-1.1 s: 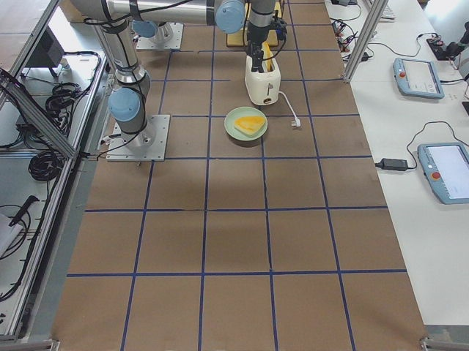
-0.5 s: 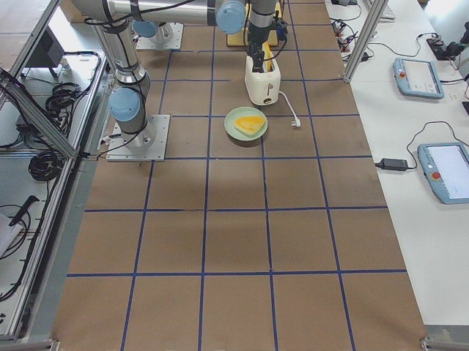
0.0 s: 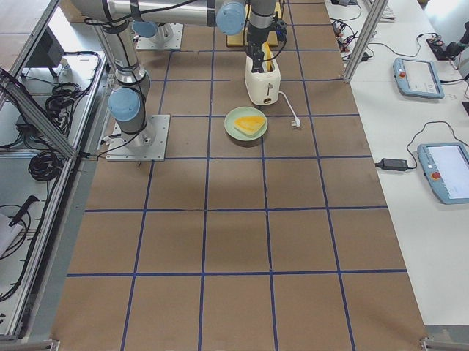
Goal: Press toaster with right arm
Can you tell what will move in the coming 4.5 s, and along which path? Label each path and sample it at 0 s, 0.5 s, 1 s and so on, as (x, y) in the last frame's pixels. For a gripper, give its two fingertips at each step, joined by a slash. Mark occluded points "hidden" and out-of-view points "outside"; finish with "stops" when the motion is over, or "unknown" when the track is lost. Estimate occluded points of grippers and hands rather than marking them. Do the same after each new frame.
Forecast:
black robot gripper: (254, 72)/(262, 72) (257, 77)/(264, 79) (260, 82)/(266, 85) (264, 85)/(268, 87) (267, 89)/(270, 90) (268, 94)/(270, 94) (268, 96)/(271, 96) stops

